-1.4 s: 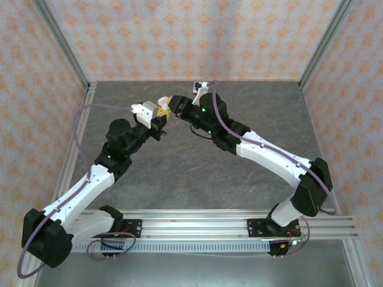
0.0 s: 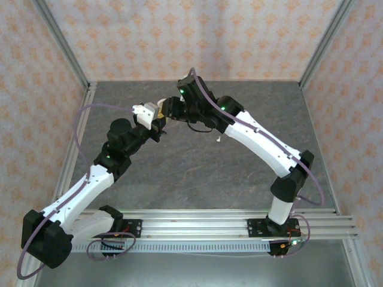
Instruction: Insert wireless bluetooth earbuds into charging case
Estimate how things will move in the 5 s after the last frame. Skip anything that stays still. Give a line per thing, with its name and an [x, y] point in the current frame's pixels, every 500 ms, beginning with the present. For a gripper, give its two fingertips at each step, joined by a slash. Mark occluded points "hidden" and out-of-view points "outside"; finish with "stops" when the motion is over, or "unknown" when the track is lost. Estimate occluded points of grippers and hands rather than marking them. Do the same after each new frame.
white charging case: [163, 105] [163, 106] [163, 107] [165, 110] [170, 114] [175, 114] [177, 115] [179, 116] [181, 116] [182, 120] [181, 124]
robot's left gripper: [165, 111]/[165, 111] [164, 111]/[165, 111] [164, 111]/[165, 112] [166, 115]/[167, 116] [173, 119]/[173, 120] [177, 121]/[178, 121] [179, 121]/[180, 122] [180, 121]/[180, 122] [181, 122]/[182, 123] [182, 123]/[182, 124] [179, 129]/[179, 129]
robot's right gripper: [163, 111]/[171, 111] [163, 106]/[171, 106] [163, 108]/[169, 107] [166, 110]/[168, 109] [172, 114]/[172, 114] [176, 116]/[176, 115] [173, 118]/[177, 114] [174, 117]/[178, 113] [178, 112]/[183, 108] [210, 96]/[217, 96] [210, 116]/[216, 117]

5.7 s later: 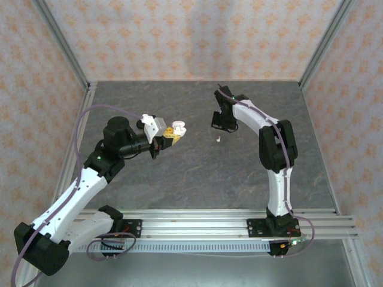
robot's right gripper: [217, 129]/[217, 129] [217, 134]/[217, 134] [219, 139]/[220, 139] [219, 148]/[219, 148] [217, 147]/[221, 148] [216, 144]/[221, 145] [214, 141]/[220, 142] [216, 137]/[221, 138] stops

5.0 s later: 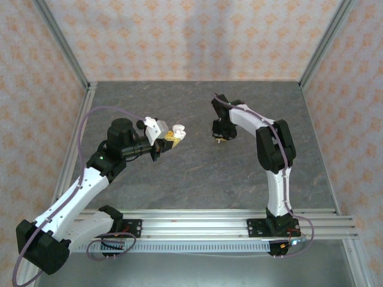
white charging case: [178, 132] [176, 125] [175, 119] [174, 115] [173, 115] [172, 114] [172, 115] [172, 115] [173, 115] [178, 119] [182, 122]
white earbud: [181, 132] [180, 126] [178, 120] [177, 116] [177, 115] hidden hidden hidden [177, 115] [182, 119] hidden
white earbud: [219, 141] hidden hidden hidden [174, 112] [173, 113] [172, 115] [172, 115] [172, 116] [177, 120] hidden
robot's left gripper: [177, 137]/[178, 137] [176, 130]/[176, 130] [174, 123]/[174, 124] [173, 121]/[173, 121] [172, 120]/[173, 120] [172, 119]/[172, 120] [172, 120]/[173, 121] [172, 120]/[173, 121] [172, 120]/[173, 121] [178, 125]/[178, 126] [180, 125]/[181, 126]
robot's right gripper: [218, 139]/[220, 139] [209, 115]/[212, 115] [197, 101]/[198, 100] [183, 105]/[185, 104] [177, 109]/[179, 109] [175, 111]/[177, 110] [174, 113]/[177, 112] [173, 114]/[179, 112] [177, 103]/[186, 100] [176, 101]/[182, 102] [172, 111]/[175, 111]

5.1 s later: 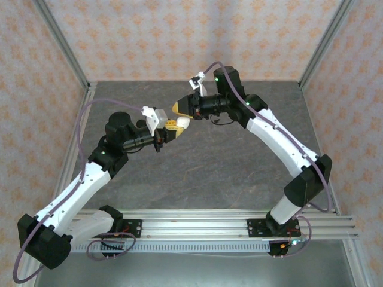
white charging case: [183, 123] [183, 122] [179, 117] [188, 114] hidden [184, 125] [183, 125] [183, 125] [183, 125] [183, 125] hidden
round black charging case: [141, 124] [141, 124] hidden hidden hidden [141, 124] [141, 124] [142, 124] [143, 124] [151, 130] [178, 146]
robot's left gripper: [181, 125]/[181, 126] [181, 124]/[181, 125] [177, 120]/[178, 120] [187, 116]/[188, 116] [191, 124]/[193, 125] [176, 114]/[184, 115] [137, 107]/[148, 106] [136, 121]/[146, 119] [138, 124]/[147, 121] [144, 130]/[152, 129] [177, 137]/[184, 141]
robot's right gripper: [173, 113]/[176, 113] [176, 114]/[179, 113] [203, 103]/[210, 103] [215, 111]/[221, 113] [210, 118]/[217, 121] [203, 122]/[210, 124] [181, 124]/[189, 124] [186, 134]/[195, 134] [193, 133]/[202, 133] [206, 135]/[214, 136] [216, 136]/[224, 138]

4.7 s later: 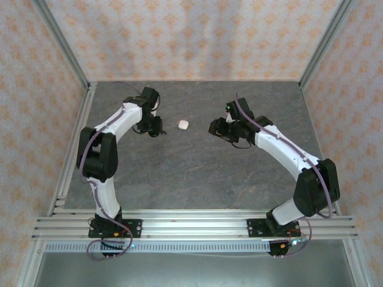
round black charging case: [154, 132] [194, 156] [191, 161] [190, 162] [190, 161] [190, 163] [192, 156] [196, 143] [199, 132] [198, 123] [199, 117]
robot's left gripper: [150, 129]/[158, 130] [193, 151]/[198, 156] [193, 155]/[198, 164] [175, 134]/[190, 149] [142, 140]/[163, 142] [144, 147]/[163, 148] [143, 146]/[162, 146] [144, 145]/[162, 145] [167, 132]/[182, 137] [183, 120]/[194, 126] [196, 115]/[202, 118]
robot's right gripper: [209, 132]/[218, 134] [220, 142]/[228, 144] [223, 148]/[232, 150] [214, 143]/[224, 144] [182, 158]/[191, 150] [181, 168]/[189, 156] [186, 167]/[191, 158] [190, 164]/[196, 159] [193, 126]/[200, 127] [194, 118]/[201, 121] [195, 115]/[201, 118]

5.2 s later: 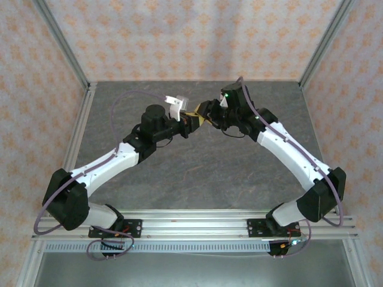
round black charging case: [200, 115] [197, 112] [192, 108] [191, 106] [191, 104] [194, 110] [196, 112] [197, 111] [193, 116] [184, 123] [174, 129]
robot's left gripper: [200, 115]/[202, 116] [197, 113]/[198, 114] [192, 108]/[193, 109] [192, 107]/[193, 108] [191, 105]/[192, 106] [192, 106]/[195, 111] [193, 110]/[196, 114] [196, 113]/[196, 113] [190, 122]/[191, 122] [179, 124]/[179, 124] [168, 135]/[168, 135]
robot's right gripper: [196, 113]/[202, 116] [198, 105]/[210, 106] [197, 106]/[202, 104] [193, 105]/[194, 103] [194, 103]/[194, 102] [195, 109]/[196, 108] [199, 109]/[200, 108] [200, 108]/[201, 107] [197, 111]/[200, 107] [198, 110]/[203, 108] [187, 114]/[193, 113]

